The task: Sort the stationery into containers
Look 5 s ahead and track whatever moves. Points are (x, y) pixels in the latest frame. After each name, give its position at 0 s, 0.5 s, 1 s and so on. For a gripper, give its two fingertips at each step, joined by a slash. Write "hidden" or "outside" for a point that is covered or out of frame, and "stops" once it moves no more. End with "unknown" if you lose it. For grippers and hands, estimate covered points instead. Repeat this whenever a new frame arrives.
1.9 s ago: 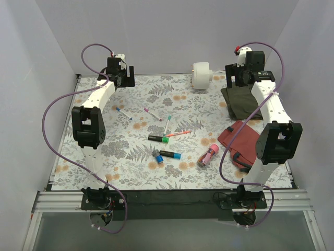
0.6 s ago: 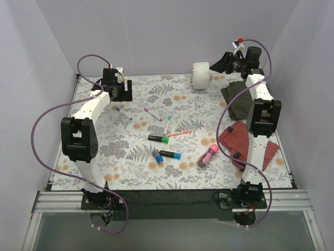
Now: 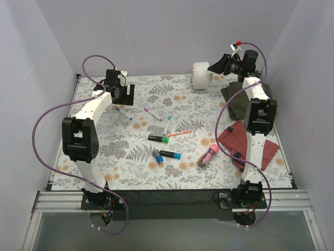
white round divided organizer: (201, 76) (201, 76) (199, 76) (197, 76) (187, 86) (181, 97) (183, 106) stops
robot's left gripper: (117, 102)/(132, 103) (118, 105)/(133, 106) (118, 106)/(133, 108) (118, 109)/(133, 111) (117, 109)/(132, 111) (116, 110)/(131, 112) (116, 111)/(131, 113) (116, 111)/(131, 113) (116, 111)/(131, 113) (113, 97)/(125, 96) (112, 117)/(122, 114)
robot's right gripper: (208, 68)/(213, 68) (207, 70)/(211, 70) (202, 70)/(204, 71) (198, 74)/(198, 74) (178, 85)/(178, 85) (185, 101)/(185, 101) (185, 109)/(185, 109) (187, 116)/(187, 116) (188, 115)/(187, 109) (192, 110)/(193, 100) (194, 103)/(197, 93)

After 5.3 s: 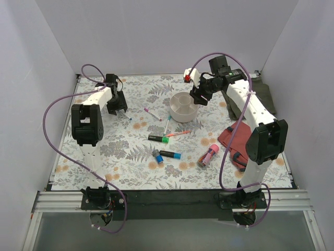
white pen with blue cap: (124, 113) (121, 115) (133, 103) (151, 87) (165, 87) (176, 89) (176, 92) (175, 95) (175, 98) (174, 102) (174, 102)
robot's left gripper: (116, 115)/(124, 112) (119, 113)/(122, 112) (121, 110)/(124, 110) (151, 85)/(153, 87) (165, 81)/(166, 83) (177, 85)/(178, 87) (177, 91)/(178, 93) (171, 87)/(177, 91) (138, 64)/(145, 63) (146, 111)/(152, 108) (149, 112)/(155, 109)
robot's right gripper: (194, 103)/(197, 93) (195, 103)/(197, 93) (195, 102)/(198, 93) (211, 87)/(218, 83) (213, 86)/(221, 84) (214, 89)/(222, 86) (216, 92)/(224, 89) (216, 91)/(224, 89) (214, 91)/(222, 89) (212, 94)/(219, 92) (214, 96)/(221, 94)

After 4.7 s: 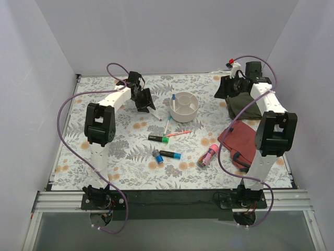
white pen with pink cap: (153, 114) (153, 114) (154, 114) (156, 113) (155, 114) (151, 114) (150, 112) (155, 97) (166, 78) (177, 86) (175, 89)
robot's left gripper: (149, 112)/(155, 109) (150, 114)/(155, 112) (147, 112)/(153, 111) (152, 111)/(156, 110) (149, 110)/(154, 110) (148, 108)/(152, 108) (150, 109)/(152, 109) (157, 89)/(159, 89) (169, 70)/(171, 71) (178, 78)/(180, 80) (176, 82)/(177, 83)
robot's right gripper: (214, 96)/(221, 94) (217, 96)/(223, 94) (217, 97)/(223, 96) (219, 96)/(226, 95) (223, 98)/(229, 98) (222, 100)/(228, 100) (221, 101)/(227, 101) (223, 100)/(229, 100) (224, 102)/(231, 102) (224, 105)/(230, 104) (223, 107)/(230, 106)

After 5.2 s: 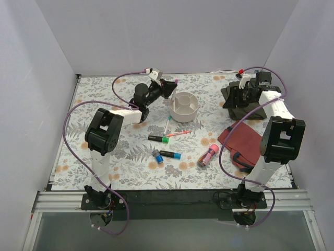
white pen with pink cap: (174, 90) (174, 99) stops
white pen with teal cap: (168, 125) (168, 125) (168, 125) (168, 125) (168, 125) (167, 125) (167, 125) (166, 125) (163, 124) (158, 114) (164, 89)
robot's left gripper: (175, 83)/(177, 84) (172, 86)/(177, 89) (157, 79)/(165, 83) (153, 101)/(162, 103) (155, 110)/(162, 111) (162, 118)/(168, 119) (164, 117)/(170, 118) (163, 117)/(168, 119) (162, 119)/(165, 120) (160, 113)/(162, 113) (168, 70)/(170, 70)

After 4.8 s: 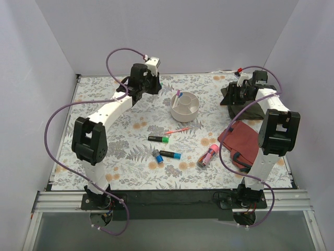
white pen with teal cap: (158, 94) (173, 83) (177, 85) (178, 89) (177, 94) (176, 97) stops
robot's left gripper: (160, 87)/(162, 88) (174, 75)/(175, 75) (179, 77)/(180, 77) (179, 81)/(181, 82) (176, 85)/(181, 87) (164, 87)/(171, 95) (169, 105)/(172, 117) (180, 117)/(181, 125) (182, 129)/(183, 134) (186, 128)/(187, 133) (187, 129)/(187, 131)

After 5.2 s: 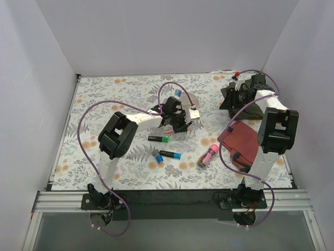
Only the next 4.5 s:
orange pen: (178, 130) (175, 109) (171, 87) (173, 84) (177, 86) (178, 90) (177, 93) stops
robot's left gripper: (187, 129)/(187, 131) (187, 112)/(188, 114) (174, 75)/(175, 77) (176, 73)/(178, 73) (179, 77)/(180, 77) (178, 85)/(180, 85) (176, 87)/(179, 87) (161, 78)/(174, 82) (170, 79)/(177, 86) (176, 86)/(181, 91)
robot's right gripper: (220, 108)/(225, 107) (220, 108)/(225, 107) (221, 106)/(227, 105) (219, 109)/(224, 107) (219, 110)/(225, 108) (218, 111)/(223, 109) (217, 111)/(222, 109) (214, 108)/(220, 107) (213, 112)/(218, 110) (213, 112)/(219, 111)

